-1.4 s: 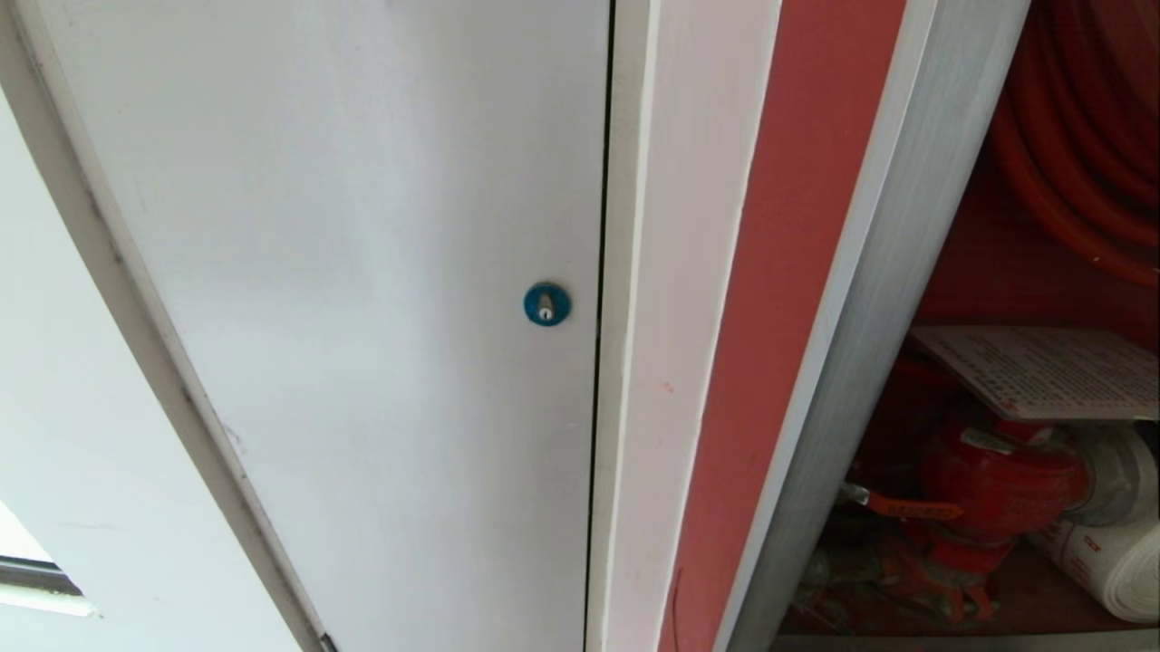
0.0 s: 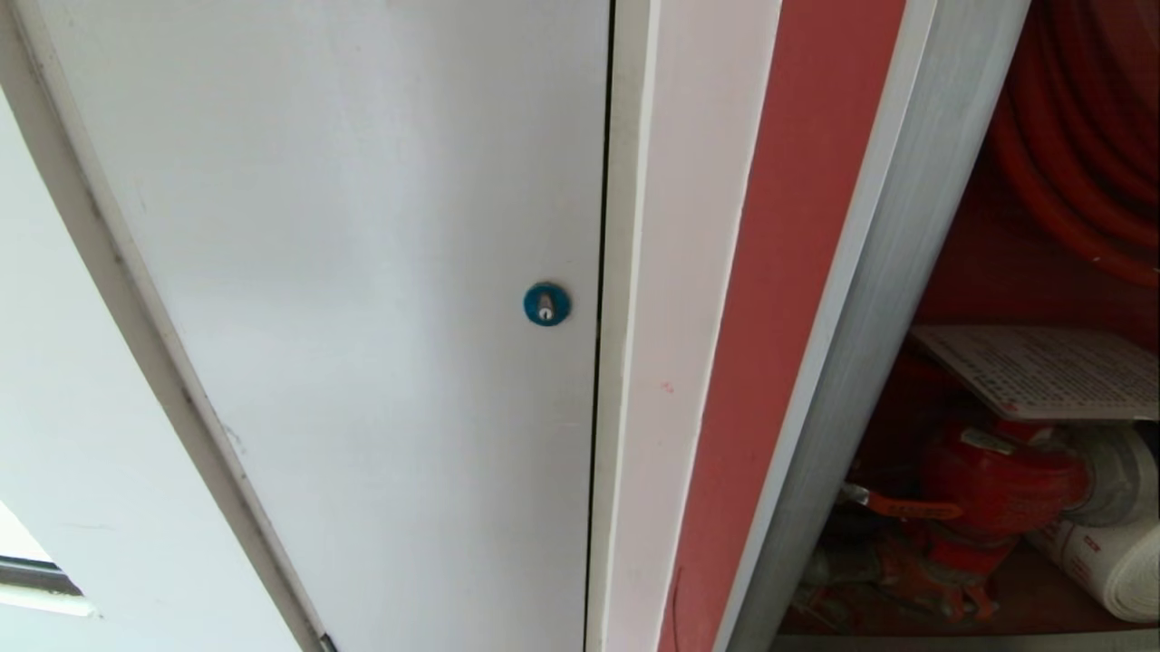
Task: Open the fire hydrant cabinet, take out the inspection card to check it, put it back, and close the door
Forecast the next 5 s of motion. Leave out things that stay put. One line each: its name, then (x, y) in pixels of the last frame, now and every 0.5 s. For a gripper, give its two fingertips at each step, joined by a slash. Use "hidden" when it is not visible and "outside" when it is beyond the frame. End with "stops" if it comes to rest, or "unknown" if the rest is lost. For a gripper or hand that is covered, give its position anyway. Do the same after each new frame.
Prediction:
inspection card in clear plastic sleeve: (1066, 371) (1066, 371) (1066, 371) (1066, 371) (1066, 371) (1066, 371) (1066, 371) (1066, 371) (1066, 371) (1075, 365) (1111, 343)

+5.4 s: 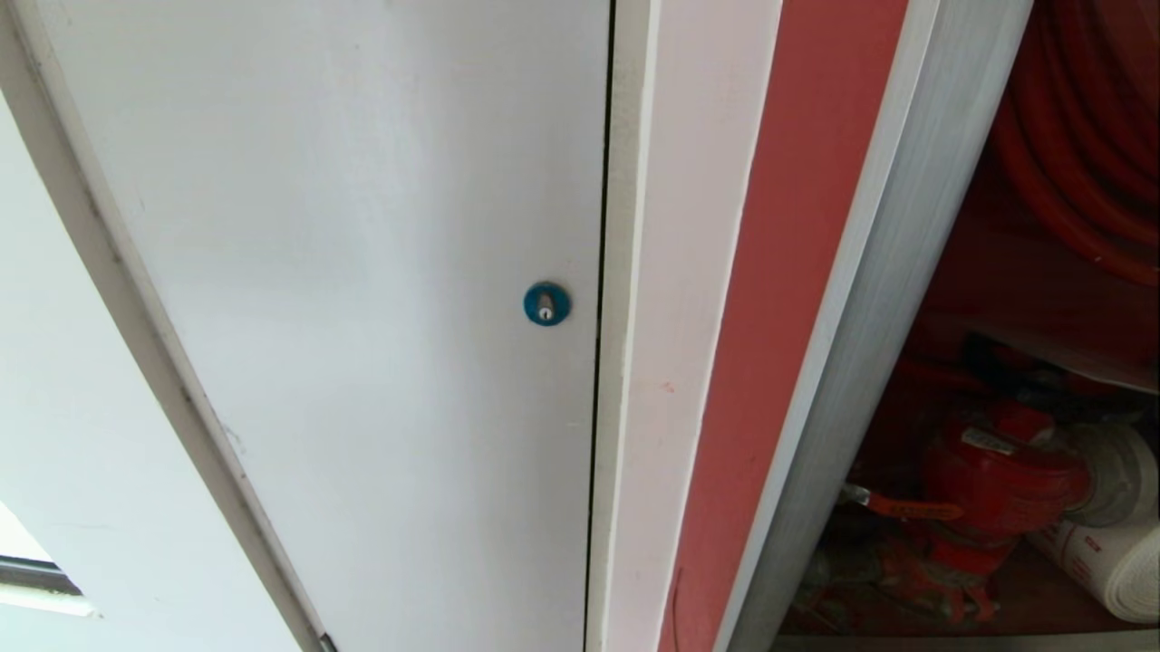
inspection card in clear plastic sleeve: (1100, 360) (1099, 389) (1117, 431) (1132, 444) (1144, 442) (1149, 417) hidden hidden hidden hidden hidden

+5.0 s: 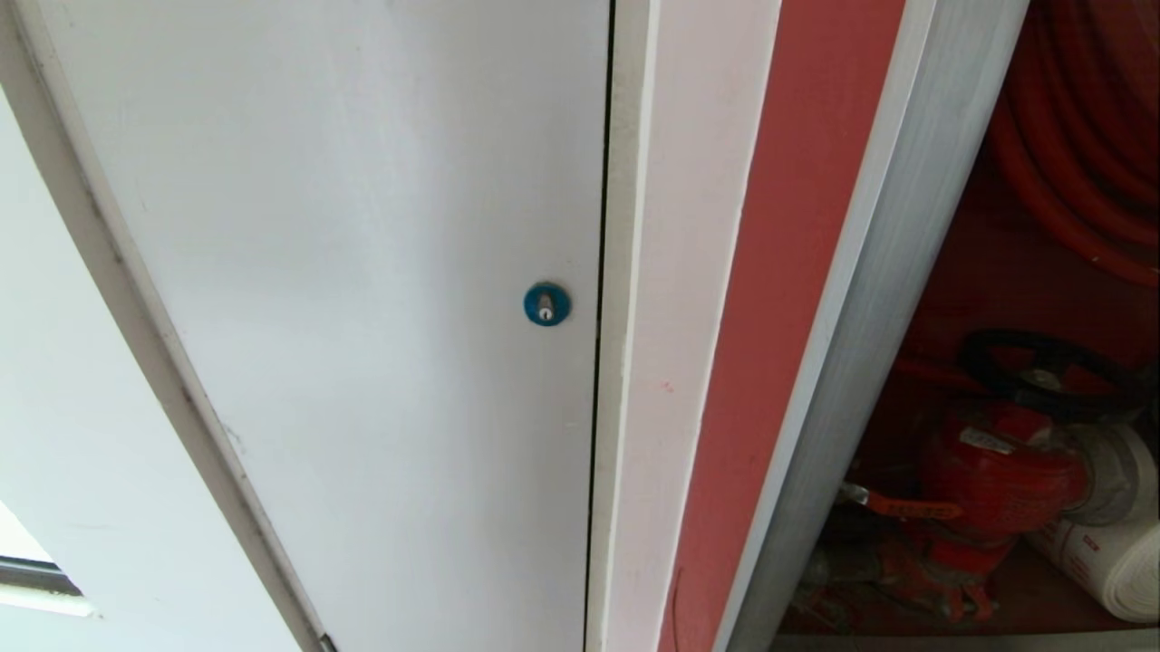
inspection card in clear plastic sleeve: hidden (1158, 389) (1158, 344) (1070, 304) (993, 274) (905, 284) (833, 344) (798, 383) (774, 400) (750, 417) (754, 412)
robot's right gripper: outside outside outside outside/(1156, 529) (1022, 507)/(1015, 500) (955, 491)/(948, 484) (900, 570)/(895, 562) (859, 617)/(855, 608) (834, 637)/(830, 628) stops

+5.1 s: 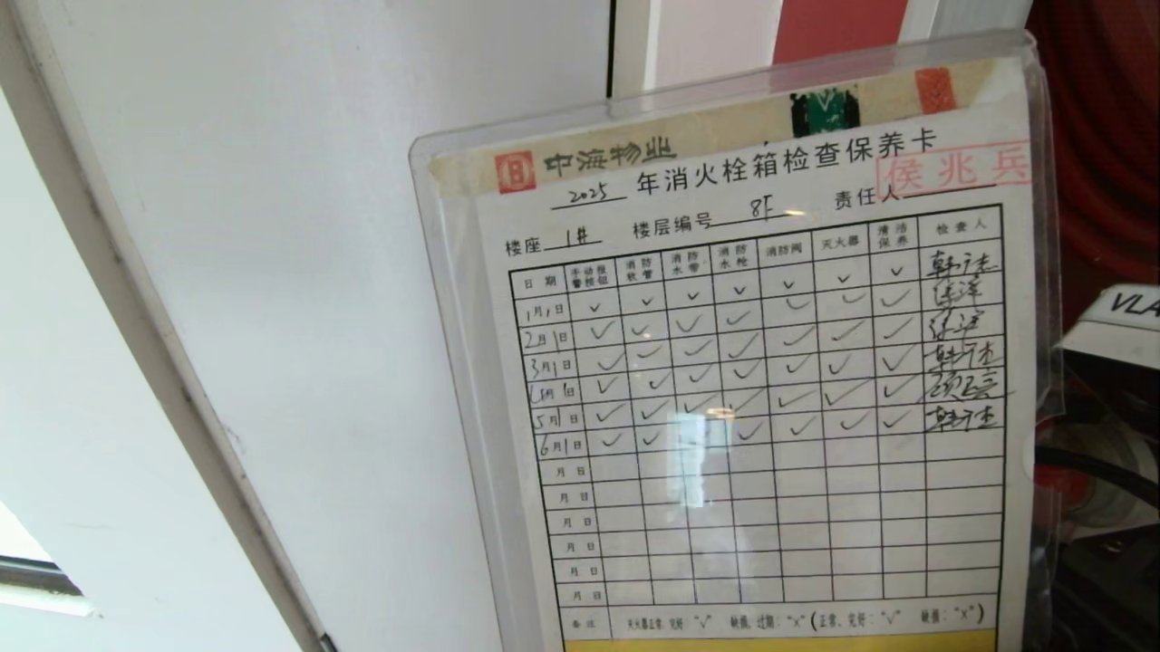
inspection card in clear plastic sleeve: (756, 411) (853, 388) (957, 368) (1073, 354) (1125, 316) (1157, 282) (1137, 300) (1117, 317) (1107, 319) (1099, 318) (1097, 318)
robot's right gripper: (843, 641)/(838, 631) (905, 612)/(899, 603) (1011, 584)/(1005, 576) outside outside outside outside outside outside outside outside

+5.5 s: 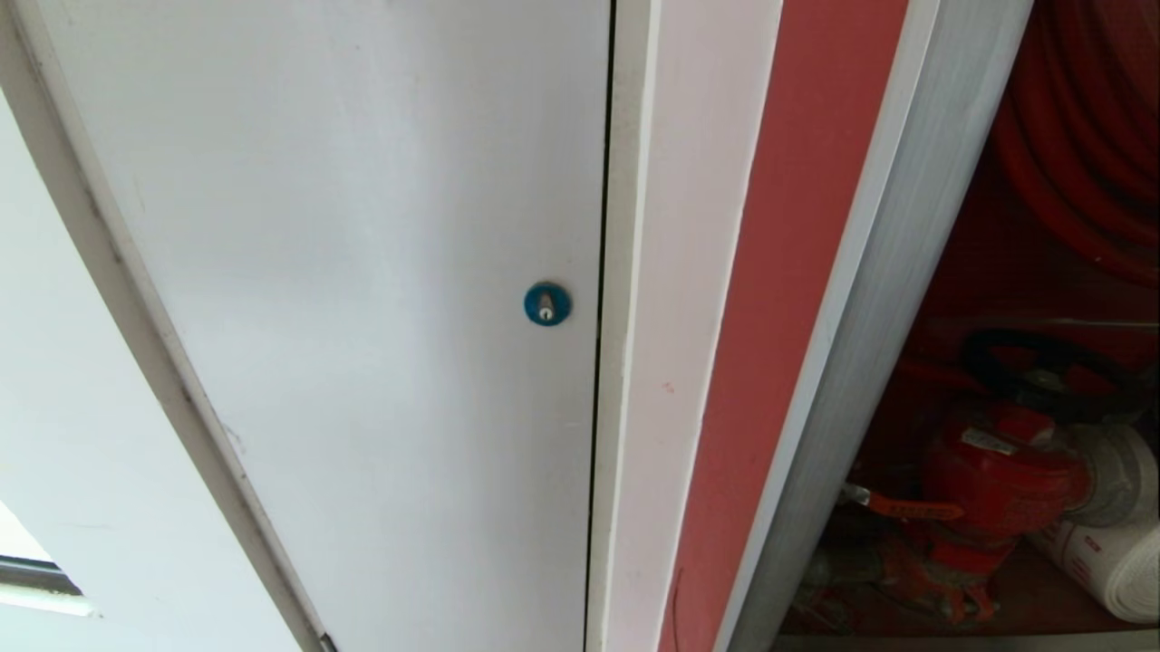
inspection card in clear plastic sleeve: (1097, 321) (1084, 332) (1079, 348) (1082, 364) (1087, 372) stops

